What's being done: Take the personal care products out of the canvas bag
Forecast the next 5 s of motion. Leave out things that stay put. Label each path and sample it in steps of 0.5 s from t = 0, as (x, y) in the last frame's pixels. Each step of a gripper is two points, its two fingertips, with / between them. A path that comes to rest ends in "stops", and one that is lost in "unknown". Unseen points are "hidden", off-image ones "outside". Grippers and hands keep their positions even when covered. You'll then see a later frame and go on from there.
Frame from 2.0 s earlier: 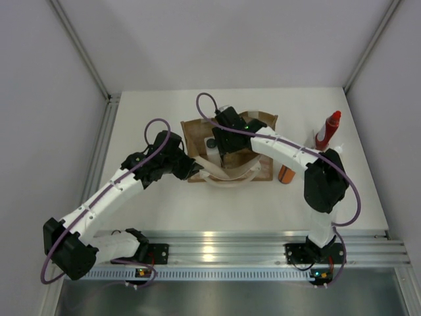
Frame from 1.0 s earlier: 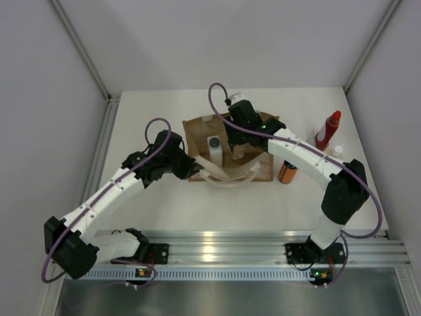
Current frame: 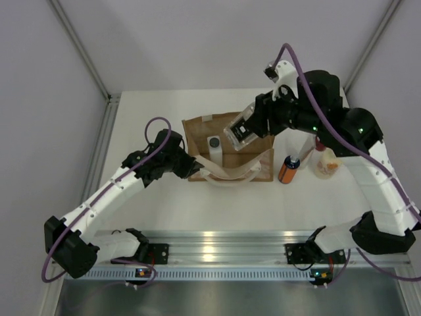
clear bottle with dark cap: (242, 128) (269, 171) (294, 181) (307, 188) (303, 185) (303, 185) (303, 185) (303, 185) hidden hidden hidden
right gripper: (247, 125)/(259, 134) (275, 168)/(289, 178) (292, 173)/(299, 183) (301, 183)/(313, 187) (297, 177)/(310, 181) (286, 156)/(301, 160) (241, 141)/(257, 142) (210, 145)/(223, 143) (206, 151)/(220, 147) (209, 150)/(221, 147) (212, 148)/(224, 146)

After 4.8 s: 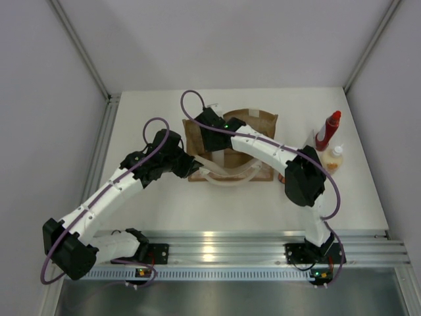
white square bottle with dark cap: (218, 151) (224, 147) (231, 141) (239, 128) (241, 150) (244, 191) (246, 209) (241, 208) (236, 208) stops
left gripper: (203, 165)/(201, 169) (203, 163)/(200, 168) (205, 151)/(195, 166) (205, 136)/(189, 154) (181, 131)/(174, 144) (173, 123)/(171, 136) (169, 120)/(170, 134) (169, 124)/(171, 136) (168, 126)/(169, 139) stops
right gripper: (210, 150)/(222, 147) (215, 145)/(228, 142) (223, 138)/(237, 135) (236, 127)/(252, 126) (245, 146)/(262, 156) (240, 188)/(257, 194) (237, 212)/(255, 216) (231, 209)/(249, 213) (225, 208)/(246, 213) (223, 208)/(246, 213) (242, 185)/(260, 183)

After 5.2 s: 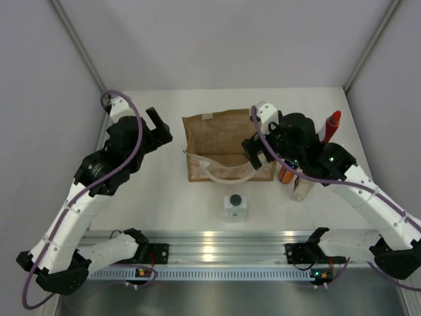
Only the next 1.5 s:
left gripper: (166, 125)/(172, 139) (144, 121)/(153, 137) (121, 151)/(130, 162) (126, 157)/(134, 168)
right gripper: (257, 167)/(270, 160) (295, 145)/(312, 146) (326, 173)/(344, 177) (328, 179)/(344, 184)

